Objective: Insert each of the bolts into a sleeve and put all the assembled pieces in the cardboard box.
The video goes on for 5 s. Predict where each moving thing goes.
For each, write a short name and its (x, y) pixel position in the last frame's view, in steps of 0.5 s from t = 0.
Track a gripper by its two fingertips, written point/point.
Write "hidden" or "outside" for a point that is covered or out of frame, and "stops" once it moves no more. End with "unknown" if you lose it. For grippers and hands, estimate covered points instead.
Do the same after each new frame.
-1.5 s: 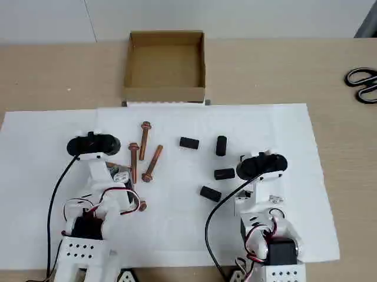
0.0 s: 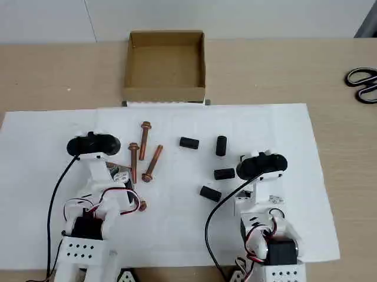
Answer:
left gripper: (110, 168)/(116, 168) (110, 168)/(117, 168) (111, 168)/(117, 168) (109, 166)/(116, 166) (108, 163)/(115, 163) (110, 160)/(117, 160) (112, 157)/(119, 157) stops
right gripper: (246, 181)/(252, 180) (246, 181)/(252, 180) (246, 181)/(252, 180) (251, 169)/(257, 169) (257, 153)/(264, 154) (244, 135)/(253, 137) (221, 151)/(242, 153) (220, 152)/(239, 151) (203, 147)/(223, 148) stops

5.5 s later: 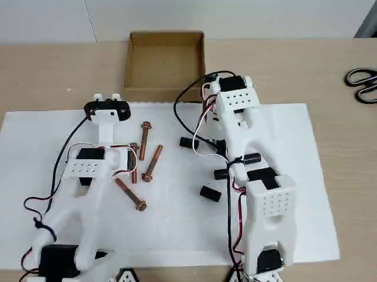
black sleeve: (221, 146) (221, 146) (222, 146) (246, 154) (270, 162) (288, 169) (293, 173) stops
left gripper: (112, 157)/(119, 157) (112, 157)/(119, 157) (112, 157)/(119, 157) (117, 148)/(125, 148) (122, 138)/(130, 139) (128, 133)/(138, 135) (134, 132)/(149, 134) (140, 127)/(157, 130) (135, 128)/(150, 131) (137, 130)/(151, 132) (142, 131)/(150, 133)
right gripper: (212, 149)/(227, 148) (213, 149)/(228, 148) (217, 149)/(228, 147) (240, 155)/(252, 156) (263, 162)/(276, 164) (280, 168)/(295, 172) (286, 171)/(300, 176) stops

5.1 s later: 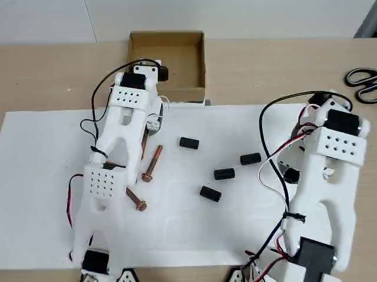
black sleeve: (293, 173) (295, 172) (276, 150) (246, 168) (221, 179) (201, 185) (182, 192) (180, 193) stops
copper bolt: (145, 140) (150, 126) (135, 107) (114, 128) (118, 151) (137, 165) (157, 172) (165, 169) (169, 177) (174, 189) (176, 191)
left gripper: (143, 132)/(150, 133) (147, 117)/(154, 118) (131, 94)/(140, 94) (102, 112)/(112, 109) (99, 136)/(113, 132) (119, 150)/(135, 148) (141, 156)/(158, 156) (150, 154)/(166, 153) (155, 162)/(170, 163) (159, 177)/(175, 181) (163, 180)/(182, 189)
right gripper: (286, 171)/(300, 176) (287, 169)/(302, 175) (269, 150)/(283, 153) (237, 171)/(253, 169) (212, 185)/(229, 178) (193, 192)/(209, 181) (174, 197)/(189, 184) (173, 198)/(188, 185) stops

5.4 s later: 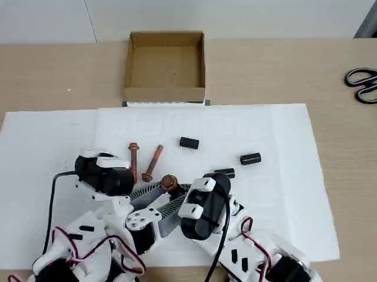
black sleeve: (178, 193) (181, 195) (188, 192) hidden hidden (186, 66) (177, 61) (169, 55) hidden hidden hidden
copper bolt: (177, 192) (180, 193) (187, 191) (215, 175) hidden hidden hidden hidden hidden hidden hidden
left gripper: (166, 183)/(187, 194) (154, 176)/(182, 185) (125, 164)/(138, 166) (109, 163)/(116, 164) (112, 168)/(119, 169) stops
right gripper: (173, 199)/(185, 186) (174, 201)/(186, 184) (182, 197)/(196, 186) (209, 181)/(222, 173) (213, 165)/(226, 159) (188, 94)/(201, 88) (171, 64)/(183, 59) (164, 60)/(175, 55) (163, 65)/(178, 59) (166, 76)/(181, 69) (176, 101)/(183, 91)

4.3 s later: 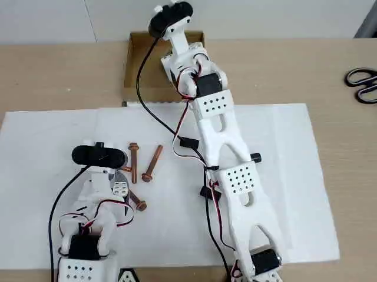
black sleeve: (189, 143) (189, 143) (189, 143) (189, 143) (189, 143) (189, 143) hidden hidden (214, 129) (232, 143) (262, 168)
left gripper: (114, 169)/(121, 170) (114, 169)/(121, 170) (114, 169)/(121, 170) (114, 169)/(121, 170) (108, 169)/(115, 170) (99, 168)/(106, 170) (98, 168)/(105, 170) (98, 168)/(105, 170) (98, 168)/(105, 170) (93, 166)/(100, 167) (83, 163)/(91, 163)
right gripper: (163, 68)/(180, 61) (172, 93)/(182, 84) (182, 118)/(185, 106) (189, 137)/(186, 123) (190, 145)/(188, 129) (188, 148)/(190, 134) (188, 148)/(190, 137) (188, 146)/(190, 135) (203, 138)/(205, 128) (231, 149)/(234, 138) (260, 173)/(264, 162)

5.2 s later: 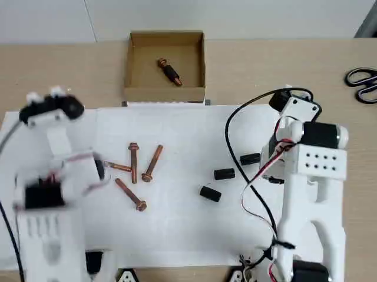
black sleeve: (274, 178) (280, 180) (287, 183) (290, 184) (290, 184) (290, 184) (290, 183) hidden hidden hidden (266, 172)
copper bolt: (134, 163) (134, 163) (134, 163) (134, 163) (134, 163) (134, 163) (134, 158) (133, 144) (124, 112) (117, 108) (115, 121)
left gripper: (80, 162)/(88, 161) (97, 157)/(109, 158) (115, 153)/(129, 154) (126, 149)/(142, 151) (123, 152)/(138, 154) (124, 155)/(138, 156) (127, 150)/(138, 151) (130, 135)/(138, 135) (117, 99)/(127, 98) (106, 93)/(118, 91) (103, 107)/(115, 104)
right gripper: (272, 183)/(276, 172) (278, 185)/(283, 174) (284, 187)/(289, 177) (287, 189)/(293, 178) (287, 189)/(293, 178) (287, 189)/(293, 178) (287, 188)/(293, 177) (286, 180)/(295, 172) (268, 171)/(283, 169) (258, 175)/(274, 173) (255, 176)/(273, 173)

